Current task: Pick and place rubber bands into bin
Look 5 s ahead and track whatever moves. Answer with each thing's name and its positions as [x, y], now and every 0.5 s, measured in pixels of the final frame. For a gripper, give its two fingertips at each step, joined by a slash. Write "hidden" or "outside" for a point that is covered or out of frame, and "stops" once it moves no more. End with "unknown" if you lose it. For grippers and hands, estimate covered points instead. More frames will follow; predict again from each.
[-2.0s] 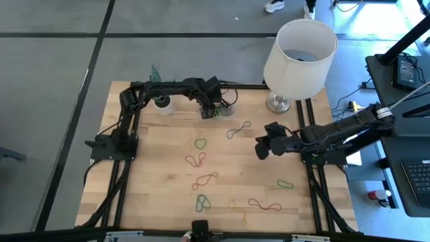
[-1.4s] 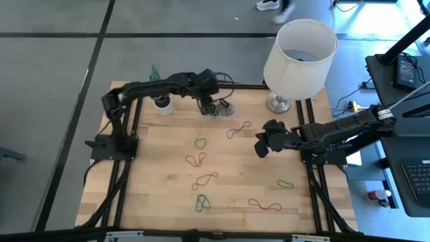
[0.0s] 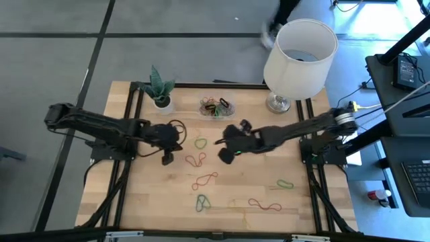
green rubber band: [200, 143] hidden hidden hidden hidden hidden hidden hidden hidden [218, 108] hidden
robot's left gripper: [183, 149]/[183, 149] [176, 143]/[176, 143] [174, 143]/[174, 143] [174, 143]/[174, 143] [174, 143]/[174, 143] [174, 143]/[174, 143] [174, 143]/[174, 143] [174, 143]/[174, 144] [174, 142]/[174, 142] [178, 140]/[178, 140] [188, 141]/[188, 141]
robot's right gripper: [224, 138]/[224, 138] [199, 139]/[201, 136] [201, 145]/[205, 139] [205, 142]/[205, 142] [205, 138]/[206, 137] [208, 142]/[210, 139] [204, 131]/[205, 131] [210, 97]/[210, 97] [220, 101]/[222, 100] [220, 102]/[224, 98] [236, 122]/[237, 121]

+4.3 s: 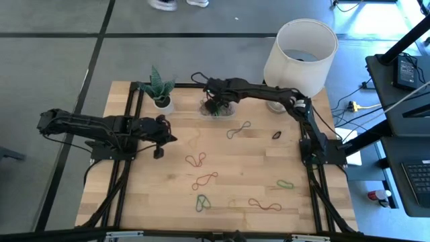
yellow rubber band: [195, 138] [195, 138] [195, 138] hidden hidden hidden hidden hidden [208, 110] stops
robot's left gripper: [177, 140]/[177, 140] [182, 141]/[182, 141] [192, 141]/[192, 142] [192, 136]/[195, 141] [190, 140]/[190, 141] [200, 126]/[200, 126] [210, 94]/[210, 94] [208, 104]/[209, 105] [205, 97]/[210, 102] [206, 112]/[206, 113] [191, 137]/[191, 137]
robot's right gripper: [218, 100]/[223, 96] [225, 112]/[226, 110] [254, 136]/[254, 135] [265, 148]/[265, 148] [265, 151]/[265, 150] [263, 151]/[263, 150] [261, 149]/[261, 148] [261, 149]/[262, 148] [261, 149]/[262, 148] [265, 154]/[266, 154] [285, 175]/[285, 175]

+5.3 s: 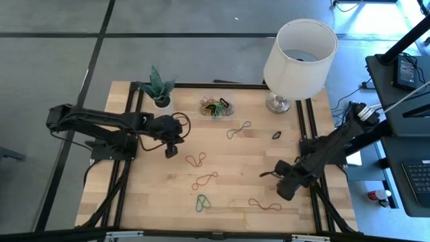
robot's left gripper: [184, 142]/[184, 142] [183, 143]/[183, 143] [180, 145]/[180, 145] [177, 144]/[177, 144] [178, 143]/[178, 143] [179, 143]/[179, 143] [179, 143]/[179, 143] [180, 144]/[180, 144] [185, 156]/[185, 156] [198, 175]/[198, 178] [194, 180]/[195, 185]
robot's right gripper: [288, 182]/[289, 180] [282, 184]/[284, 180] [269, 180]/[269, 179] [234, 152]/[234, 152] [195, 106]/[195, 106] [203, 97]/[204, 96] [204, 99]/[208, 96] [216, 111]/[216, 110] [237, 151]/[237, 151] [265, 165]/[265, 165] [265, 166]/[266, 166]

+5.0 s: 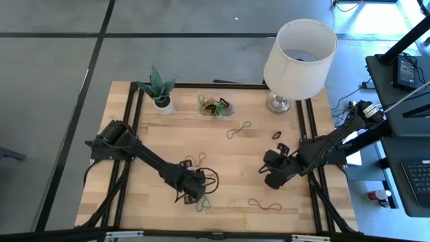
red rubber band: [204, 181] hidden hidden hidden hidden hidden hidden hidden [225, 110] stops
robot's left gripper: [194, 180]/[195, 185] [196, 184]/[196, 184] [221, 142]/[221, 142] [224, 95]/[224, 95] [228, 105]/[228, 105] [226, 107]/[226, 111] [224, 106]/[226, 111] [225, 152]/[225, 152] [219, 182]/[219, 182] [203, 190]/[205, 194] [197, 192]/[199, 195]
robot's right gripper: [265, 166]/[266, 166] [265, 166]/[265, 165] [261, 175]/[261, 175] [262, 169]/[263, 169] [261, 161]/[261, 161] [260, 159]/[260, 159] [261, 165]/[261, 165] [262, 173]/[262, 173] [266, 179]/[266, 179] [268, 182]/[268, 182] [268, 182]/[268, 182]

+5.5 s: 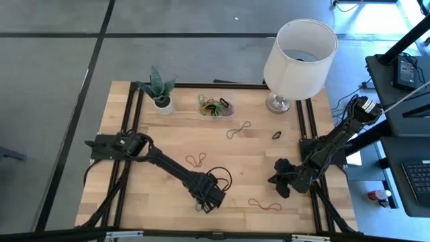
dark green rubber band: [202, 203] [201, 201] [202, 193] [204, 180] [208, 173] hidden hidden [214, 178] stops
robot's left gripper: [199, 193]/[201, 196] [202, 194]/[202, 194] [204, 187]/[204, 187] [210, 176]/[210, 176] [213, 166]/[214, 169] [204, 168]/[206, 174] [203, 175]/[203, 175] [208, 161]/[208, 161] [218, 121]/[218, 122] [211, 93]/[211, 94] [205, 98]/[206, 100]
robot's right gripper: [268, 182]/[269, 181] [268, 182]/[269, 181] [268, 182]/[269, 182] [268, 182]/[268, 182] [268, 182]/[269, 182] [268, 182]/[269, 182] [269, 181]/[269, 181] [270, 180]/[270, 180] [269, 180]/[269, 180] [264, 172]/[264, 172] [260, 163]/[260, 162]

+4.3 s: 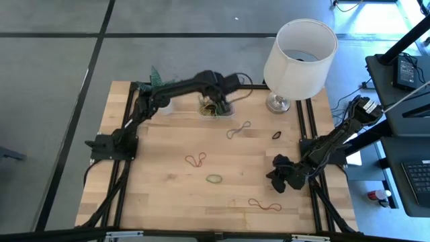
robot's left gripper: [219, 98]/[219, 98] [206, 98]/[206, 98] [205, 95]/[207, 99] [220, 105]/[221, 107] [237, 158]/[237, 158] [228, 173]/[228, 173] [194, 167]/[194, 167] [181, 155]/[181, 155] [176, 150]/[176, 150] [173, 154]/[173, 154] [174, 154]/[174, 154]
robot's right gripper: [267, 177]/[267, 177] [261, 166]/[262, 166] [260, 160]/[260, 160] [257, 162]/[257, 162] [265, 176]/[265, 176] [273, 179]/[273, 179] [269, 195]/[270, 194] [256, 202]/[259, 198] [255, 198]/[256, 197] [239, 171]/[239, 171] [215, 106]/[215, 106]

